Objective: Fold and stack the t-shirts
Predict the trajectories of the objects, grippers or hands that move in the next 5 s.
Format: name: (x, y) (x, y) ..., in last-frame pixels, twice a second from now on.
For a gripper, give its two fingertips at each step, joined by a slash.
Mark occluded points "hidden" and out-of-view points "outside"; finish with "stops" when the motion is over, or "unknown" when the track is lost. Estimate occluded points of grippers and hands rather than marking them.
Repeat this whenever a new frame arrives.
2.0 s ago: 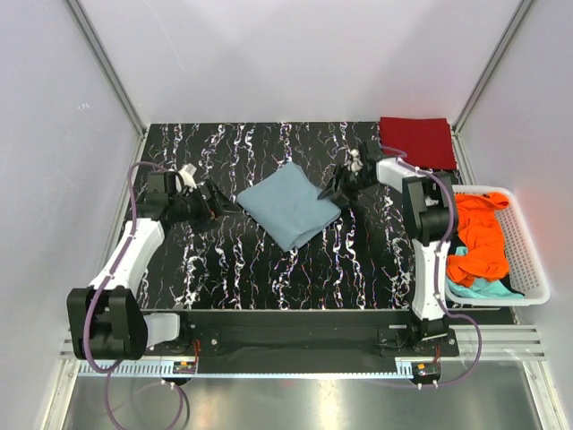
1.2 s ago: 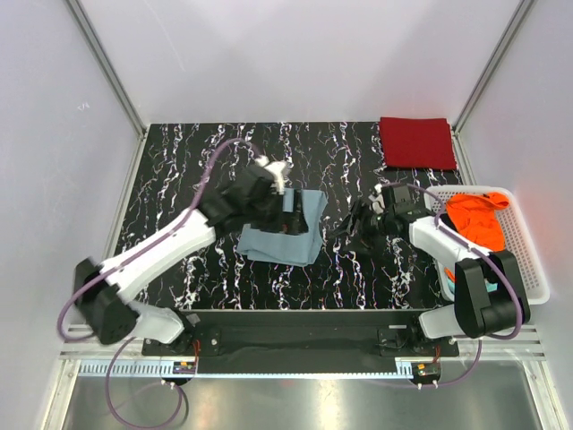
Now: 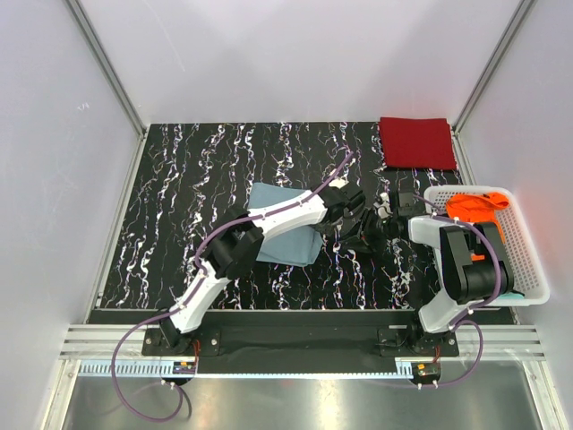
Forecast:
robot's left gripper: (301, 220)/(317, 228) (307, 225)/(309, 226) (307, 219)/(307, 219) (306, 213)/(306, 213) (310, 211)/(310, 211) (311, 211)/(319, 214) (290, 205)/(304, 208) (266, 232)/(274, 231) (264, 252)/(272, 251) (265, 243)/(275, 243) (262, 267)/(270, 266)
robot's right gripper: (339, 241)/(343, 246) (338, 242)/(340, 245) (325, 229)/(325, 229) (313, 225)/(313, 225) (312, 226)/(312, 226) (317, 226)/(317, 226) (333, 210)/(338, 214) (297, 228)/(300, 230) (318, 258)/(321, 260) (306, 222)/(311, 225) (321, 229)/(323, 231)

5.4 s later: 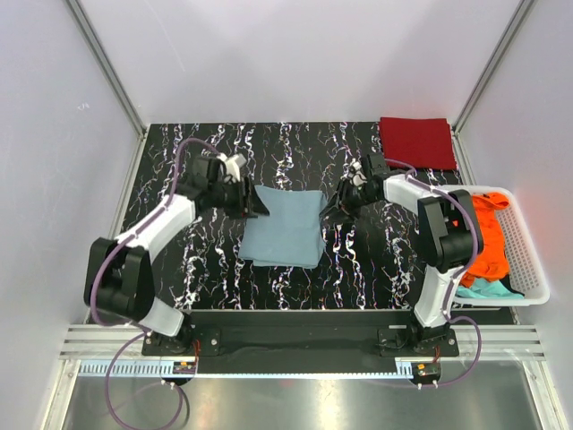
grey-blue folded t-shirt: (284, 227) (284, 227) (285, 227) (285, 231) (285, 236) (284, 239) (280, 232) stops
robot's left gripper: (257, 216)/(268, 213) (236, 249)/(252, 240) (244, 257)/(249, 254) (272, 294)/(285, 286) (292, 253)/(307, 247) (263, 231)/(276, 227) (276, 230)/(287, 226) (273, 252)/(281, 247) (244, 250)/(255, 244) (255, 280)/(267, 265) (286, 283)/(294, 264)
robot's right gripper: (320, 217)/(325, 222) (310, 265)/(317, 269) (320, 280)/(329, 285) (328, 270)/(340, 280) (333, 263)/(344, 274) (326, 234)/(329, 236) (319, 213)/(328, 219) (305, 255)/(307, 257) (313, 248)/(319, 254) (322, 237)/(334, 248) (331, 237)/(344, 248)

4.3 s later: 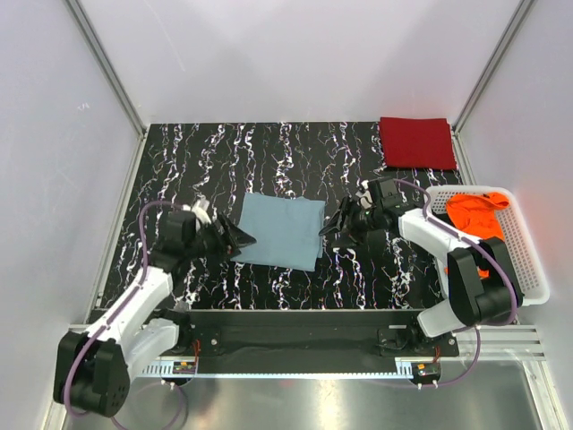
grey-blue folded t-shirt: (280, 232) (280, 232) (280, 232) (280, 232) (280, 232) (280, 232) (280, 230) (279, 227) (279, 226) (285, 226) (317, 209)
robot's left gripper: (241, 252)/(255, 240) (274, 286)/(284, 266) (295, 272)/(301, 254) (303, 276)/(309, 261) (304, 270)/(308, 260) (303, 266)/(304, 264) (304, 259)/(304, 259) (302, 254)/(302, 253) (302, 250)/(302, 249) (296, 264)/(298, 253) (287, 245)/(295, 240)
robot's right gripper: (320, 235)/(331, 245) (328, 237)/(341, 248) (334, 237)/(347, 247) (336, 234)/(350, 244) (336, 231)/(350, 241) (330, 231)/(347, 243) (321, 229)/(336, 243) (306, 229)/(320, 244) (304, 226)/(314, 239) (310, 225)/(311, 226) (345, 199)/(345, 199)

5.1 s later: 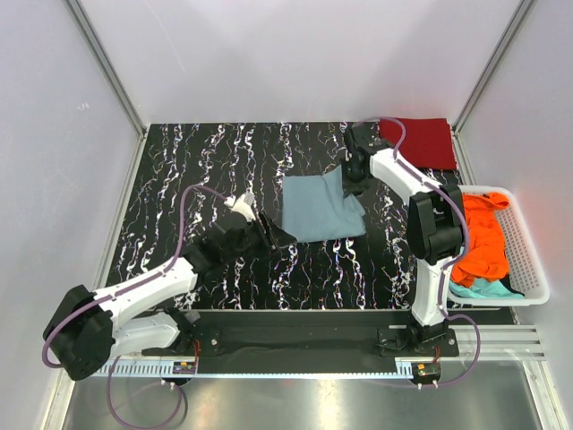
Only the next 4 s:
grey-blue folded t-shirt: (321, 207) (386, 151) (391, 142) (393, 132) (403, 129) (408, 134) (415, 138) stops
robot's left gripper: (286, 244)/(295, 239) (274, 241)/(283, 239) (264, 248)/(273, 246) (262, 249)/(271, 247) (262, 254)/(271, 251) (262, 256)/(271, 254) (262, 255)/(271, 253) (260, 252)/(280, 248) (255, 259)/(272, 254)
robot's right gripper: (347, 196)/(348, 196) (393, 131)/(393, 131) (401, 127)/(402, 127) (404, 117)/(404, 117) (420, 114)/(421, 114) (432, 121)/(433, 120) (436, 127)/(453, 124) (451, 86)/(481, 89) (389, 139)/(410, 153)

